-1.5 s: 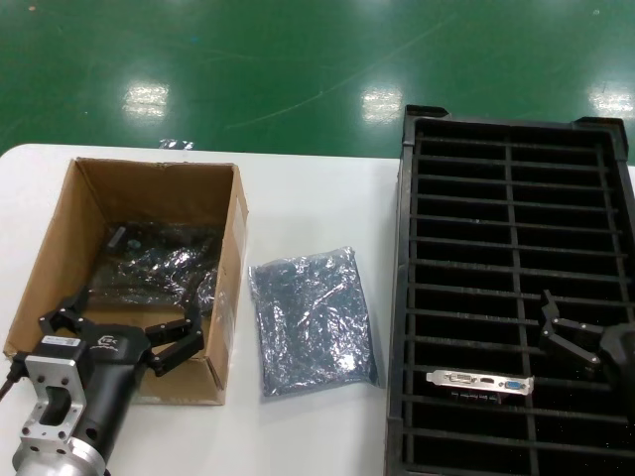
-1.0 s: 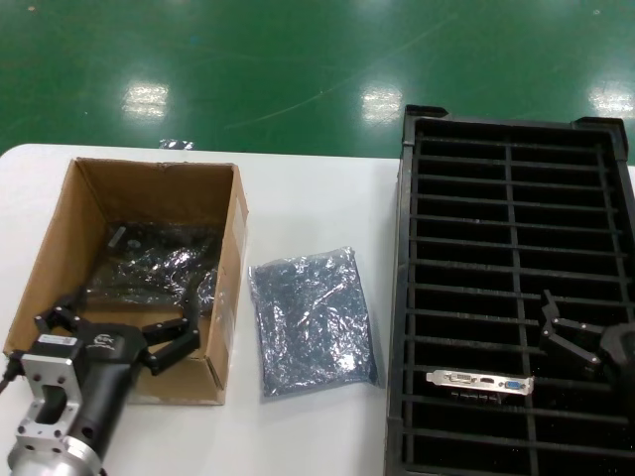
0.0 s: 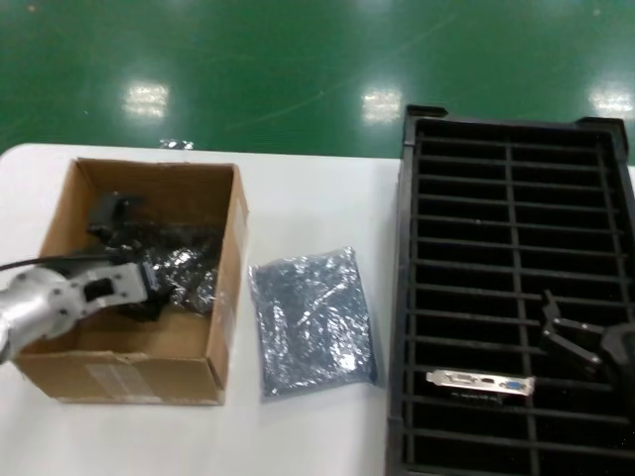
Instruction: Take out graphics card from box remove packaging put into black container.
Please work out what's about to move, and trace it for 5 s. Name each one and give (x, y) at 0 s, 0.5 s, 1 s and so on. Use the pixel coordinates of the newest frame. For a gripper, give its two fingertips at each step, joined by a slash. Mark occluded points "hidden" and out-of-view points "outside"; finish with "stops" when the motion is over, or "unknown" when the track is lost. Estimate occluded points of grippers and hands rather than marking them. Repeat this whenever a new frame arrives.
graphics card: (154, 263) (154, 263) (154, 263) (154, 263) (154, 263) (159, 260) (165, 253) (160, 241) (147, 222) (129, 156) (186, 189)
translucent antistatic bag: (156, 267) (156, 267) (156, 267) (156, 267) (156, 267) (162, 263) (167, 253) (159, 240) (144, 221) (127, 152) (186, 185)
robot's left gripper: (146, 204)/(171, 288) (182, 233)/(177, 312) (181, 225)/(172, 304) (176, 226)/(168, 302) (174, 223)/(167, 294) (168, 228)/(162, 280) (161, 237)/(159, 261) (149, 236)/(148, 243) (121, 202)/(121, 206) (97, 127)/(98, 132) (154, 150)/(157, 156)

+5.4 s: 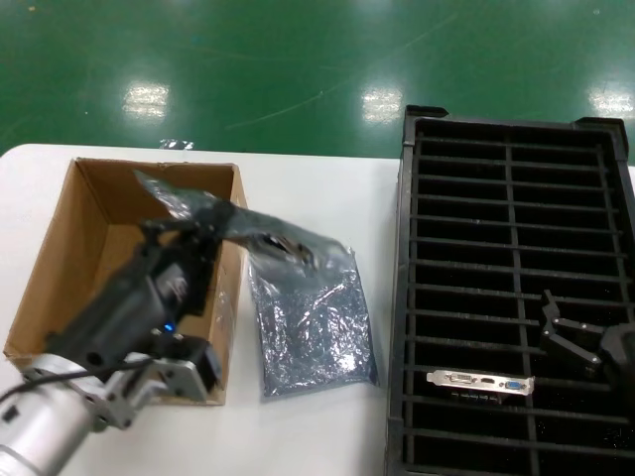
graphics card: (258, 240) (281, 261) stops
translucent antistatic bag: (256, 234) (278, 253) stops
robot's left gripper: (228, 208)/(230, 214) (253, 226)/(255, 231) stops
robot's right gripper: (540, 297)/outside (532, 297)/outside (427, 318)/(522, 270) (394, 365)/(468, 300) (350, 385)/(398, 327) (338, 354)/(357, 329) (331, 312)/(336, 305) (324, 284)/(327, 280) (320, 279)/(327, 271) (295, 277)/(312, 258) (287, 267)/(302, 253)

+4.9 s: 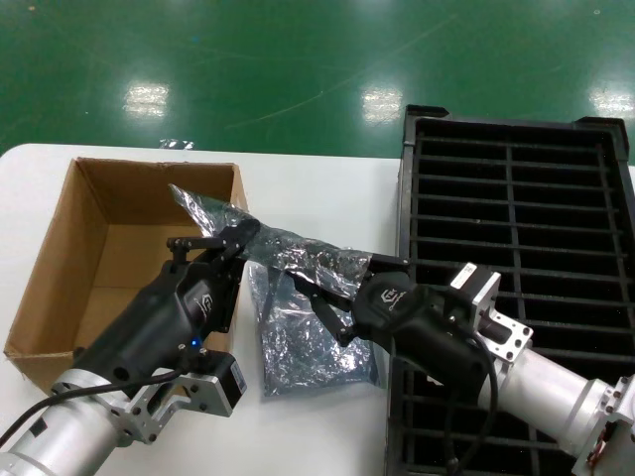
graphics card: (283, 259) (295, 266) (307, 274) (319, 282) (281, 297) (296, 281) (314, 278) (287, 300) (281, 309) (320, 295) (315, 297)
translucent antistatic bag: (280, 253) (290, 257) (300, 260) (310, 264) (296, 275) (306, 266) (312, 266) (299, 281) (294, 284) (313, 277) (313, 276)
robot's right gripper: (286, 269)/(303, 253) (305, 263)/(314, 254) (331, 277)/(340, 268) (341, 282)/(350, 272) (288, 301)/(297, 289) (304, 287)/(313, 275) (331, 282)/(340, 270) (291, 310)/(299, 297) (270, 324)/(277, 310) (327, 313)/(334, 299) (331, 308)/(339, 293)

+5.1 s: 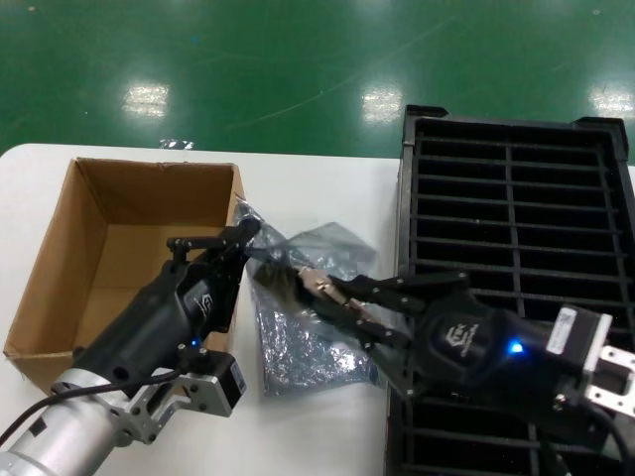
graphics card: (312, 298) (309, 321) (369, 292) (439, 257) (505, 229) (531, 218) (510, 218) (491, 238) (498, 284) (512, 323) (489, 331)
translucent antistatic bag: (312, 276) (305, 299) (319, 265) (331, 241) (337, 238) (337, 250) stops
robot's right gripper: (320, 315)/(328, 300) (297, 351)/(302, 334) (365, 313)/(372, 296) (467, 276)/(476, 258) (536, 246)/(547, 229) (544, 233)/(556, 219) (530, 228)/(542, 214) (468, 258)/(476, 243) (528, 270)/(535, 256) (497, 355)/(501, 339) (475, 357)/(477, 342)

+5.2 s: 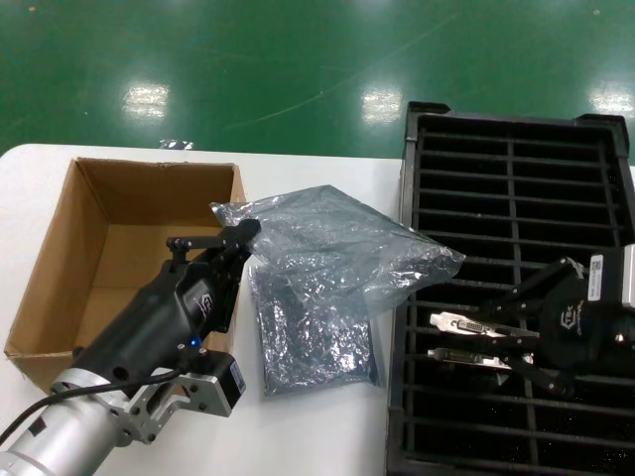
robot's right gripper: (475, 352)/(477, 336) (476, 352)/(478, 337) (478, 356)/(479, 341) (471, 354)/(472, 339) (470, 343)/(470, 329) (474, 344)/(474, 330) (474, 341)/(474, 328) (469, 346)/(469, 330) (471, 352)/(470, 319) (476, 361)/(477, 288) (484, 374)/(484, 272)

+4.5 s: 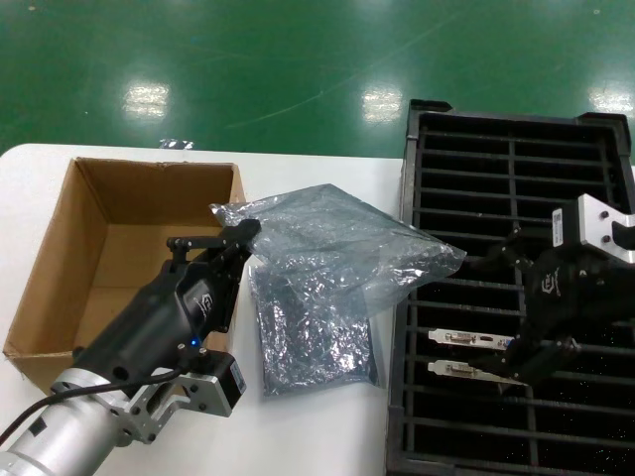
translucent antistatic bag: (337, 250) (342, 241) (339, 251) (319, 294) (321, 280) (325, 276) (328, 273) stops
robot's left gripper: (253, 226)/(255, 231) (257, 230)/(260, 235) (286, 307)/(291, 311) (287, 369)/(291, 371) (296, 315)/(311, 324) (217, 203)/(253, 240) (187, 152)/(257, 224) (174, 168)/(268, 242) (156, 192)/(260, 251) (130, 226)/(238, 265) (100, 270)/(207, 288)
robot's right gripper: (476, 361)/(477, 288) (484, 374)/(484, 272) (487, 378)/(487, 267) (487, 378)/(487, 267) (487, 378)/(487, 267) (487, 378)/(487, 267) (444, 367)/(453, 258) (382, 333)/(417, 229) (371, 291)/(434, 203) (415, 264)/(502, 205) (499, 278)/(603, 253)

